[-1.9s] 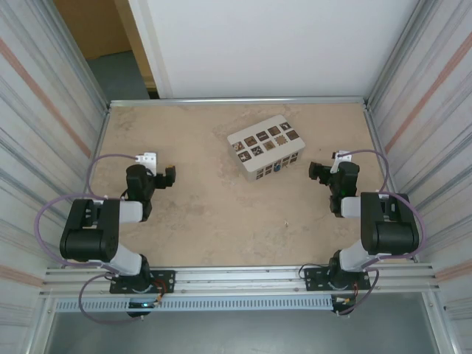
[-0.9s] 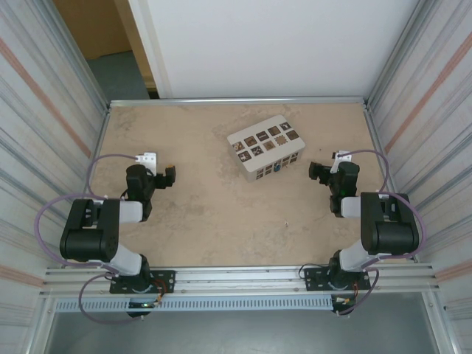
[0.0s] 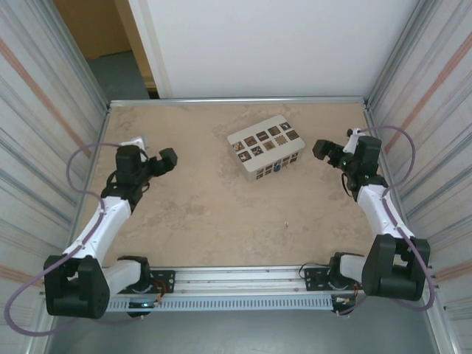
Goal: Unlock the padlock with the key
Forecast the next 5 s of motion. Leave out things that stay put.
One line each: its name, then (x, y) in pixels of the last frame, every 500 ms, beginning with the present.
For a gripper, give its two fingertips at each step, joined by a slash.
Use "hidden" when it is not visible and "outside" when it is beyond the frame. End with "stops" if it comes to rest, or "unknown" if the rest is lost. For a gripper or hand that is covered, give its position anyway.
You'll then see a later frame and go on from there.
white tin box with picture squares: (266, 148) (266, 148) (266, 148) (266, 148) (265, 148) (255, 151) (247, 155) (240, 161) (240, 164) stops
small blue padlock: (277, 167) (277, 167) (277, 167) (277, 167) (273, 168) (260, 173) (248, 178) (236, 184) (235, 187) stops
robot's left gripper: (150, 162)/(172, 153) (205, 167)/(225, 162) (233, 165)/(252, 159) (240, 163)/(258, 157) (237, 163)/(256, 156) (227, 163)/(245, 155) (216, 160)/(235, 152) (210, 159)/(230, 151) (209, 161)/(229, 153) (204, 155)/(223, 147) (190, 173)/(210, 167)
robot's right gripper: (318, 144)/(339, 152) (303, 142)/(320, 151) (290, 134)/(306, 141) (284, 137)/(300, 143) (281, 139)/(298, 144) (272, 149)/(289, 152) (261, 161)/(279, 163) (251, 177)/(270, 177) (250, 183)/(270, 183) (264, 182)/(285, 183) (280, 202)/(300, 202)

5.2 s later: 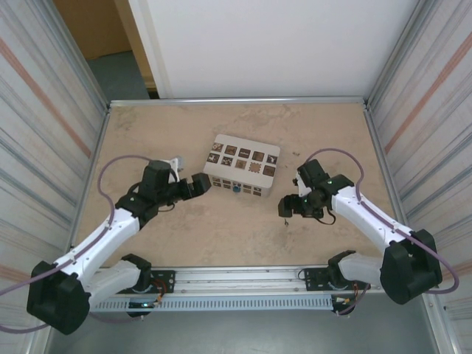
small silver key: (286, 223) hidden hidden hidden hidden hidden (260, 187) (249, 188) (248, 188) (247, 187) (240, 181)
robot's left gripper: (190, 188)/(210, 182) (197, 211)/(216, 206) (195, 215)/(214, 209) (195, 215)/(214, 209) (194, 214)/(213, 208) (197, 205)/(215, 199) (213, 184)/(223, 181) (240, 180)/(248, 180) (243, 180)/(248, 180) stops
robot's right gripper: (283, 213)/(302, 213) (283, 222)/(299, 222) (285, 224)/(294, 224) (289, 225)/(292, 225) (287, 221)/(287, 221) (278, 204)/(279, 204) (263, 186)/(263, 186) (251, 188)/(251, 188) (249, 189)/(249, 189) (247, 188)/(247, 188) (247, 185)/(251, 184)

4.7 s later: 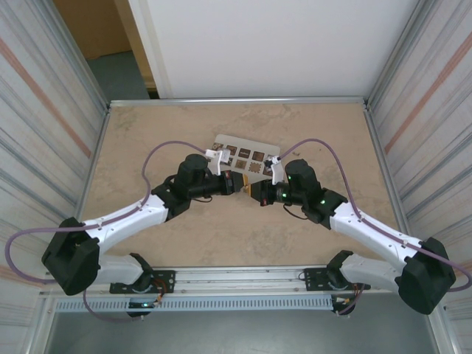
small silver key: (247, 187) (235, 176) (229, 174) (224, 174) (220, 173) (220, 174) (219, 174) (218, 175) (225, 172) (237, 170) (248, 169)
robot's left gripper: (247, 180)/(247, 180) (237, 173)/(237, 173) (222, 170)/(222, 170) (221, 168)/(221, 168) (221, 167)/(221, 167) (221, 167)/(221, 167) (220, 167)/(220, 167) (220, 168)/(220, 168) (214, 168)/(221, 172) (199, 177)/(213, 181) (204, 192)/(219, 193)
robot's right gripper: (247, 188)/(248, 188) (249, 176)/(255, 174) (234, 174)/(238, 169) (223, 179)/(226, 173) (220, 174)/(222, 170) (221, 176)/(223, 173) (221, 176)/(222, 173) (219, 177)/(220, 175) (224, 175)/(225, 175) (249, 171)/(249, 171) (251, 172)/(251, 172)

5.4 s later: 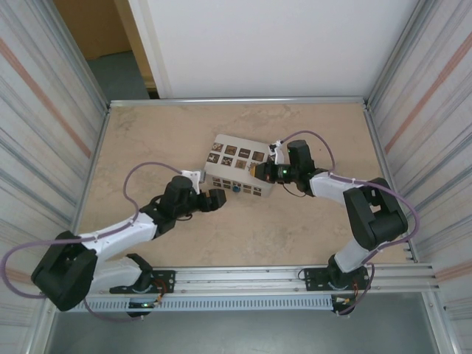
small silver key: (249, 169) (249, 169) (249, 170) (249, 170) (249, 170) (249, 170) (255, 179) (260, 194) (261, 202) (258, 197) (255, 192)
robot's left gripper: (211, 195)/(226, 195) (222, 193)/(235, 192) (230, 191)/(242, 190) (235, 190)/(243, 189) (238, 189)/(245, 189) (240, 189)/(244, 188) (238, 190)/(242, 189) (244, 187)/(247, 186) stops
robot's right gripper: (251, 172)/(251, 172) (252, 173)/(252, 173) (252, 173)/(252, 173) (252, 173)/(252, 173) (252, 173)/(252, 173) (252, 173)/(252, 173) (257, 177)/(257, 177) (261, 202)/(261, 202) (261, 206)/(262, 206) (257, 201)/(257, 201) (256, 199)/(256, 198)

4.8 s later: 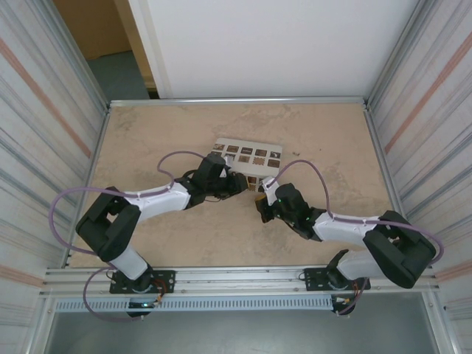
small silver key: (256, 194) (254, 190) (254, 188) (253, 188) (252, 187) (253, 187) (253, 187) (253, 187) (250, 184) (248, 181) (248, 181)
robot's right gripper: (256, 200)/(256, 200) (255, 195)/(255, 194) (254, 193)/(254, 193) (254, 192)/(254, 192) (254, 192)/(254, 192) (253, 192)/(254, 192) (254, 192)/(254, 192) (254, 191)/(254, 191) (252, 189)/(252, 188) (247, 182)/(247, 182) (247, 183)/(247, 183)

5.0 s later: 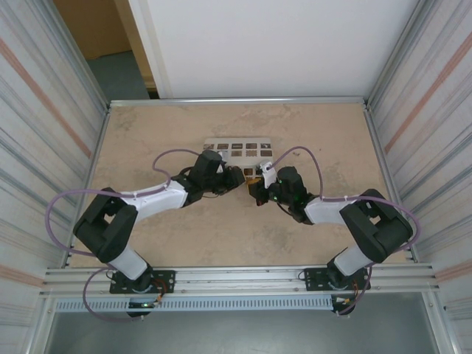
white tin box with picture squares: (238, 161) (240, 161) (243, 163) (243, 163) (243, 163) (244, 165) (244, 167) (245, 166) (247, 165) stops
small silver key: (248, 181) (248, 188) (251, 192) stops
robot's left gripper: (242, 182)/(246, 180) (244, 189)/(247, 187) (246, 195)/(252, 191) (237, 193)/(245, 188) (223, 196)/(231, 191) (227, 200)/(233, 195) (232, 204)/(237, 197) (242, 198)/(245, 192) (247, 198)/(249, 192) (249, 193)/(250, 190) (247, 192)/(247, 191)
robot's right gripper: (247, 183)/(247, 183) (248, 191)/(249, 191) (251, 195)/(252, 195) (252, 195)/(252, 195) (251, 196)/(251, 196) (251, 199)/(251, 199) (251, 199)/(251, 199) (250, 199)/(251, 199) (251, 198)/(251, 198) (251, 198)/(251, 198) (255, 192)/(260, 194)

